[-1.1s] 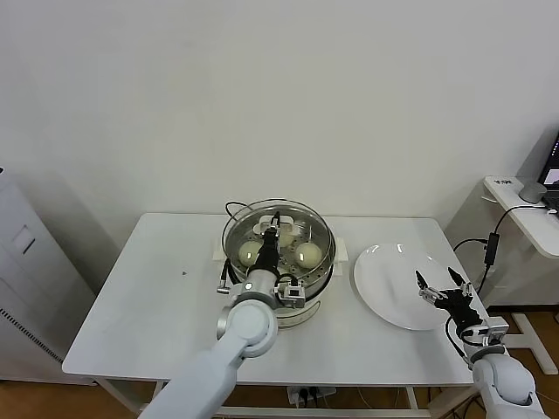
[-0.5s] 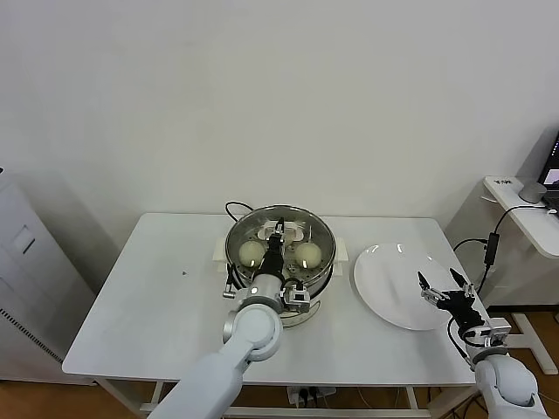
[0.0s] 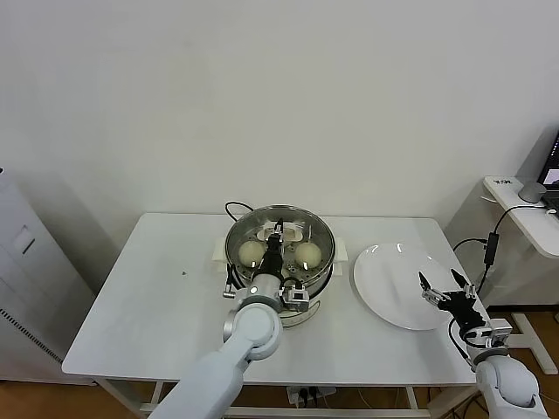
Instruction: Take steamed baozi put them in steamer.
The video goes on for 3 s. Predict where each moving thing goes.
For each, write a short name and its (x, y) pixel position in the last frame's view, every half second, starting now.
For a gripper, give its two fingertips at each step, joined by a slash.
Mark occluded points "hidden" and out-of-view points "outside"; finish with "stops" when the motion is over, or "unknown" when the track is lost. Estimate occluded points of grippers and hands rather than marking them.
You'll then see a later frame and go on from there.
left gripper: (281, 219)/(280, 236) (265, 211)/(276, 233) (249, 202)/(271, 230) (208, 211)/(240, 234) (145, 246)/(180, 253) (147, 269)/(180, 273) (148, 274)/(181, 277)
right gripper: (419, 271)/(452, 269) (417, 270)/(450, 268) (415, 269)/(448, 266) (413, 267)/(446, 264) (411, 264)/(444, 262) (405, 264)/(438, 263) (405, 266)/(437, 265)

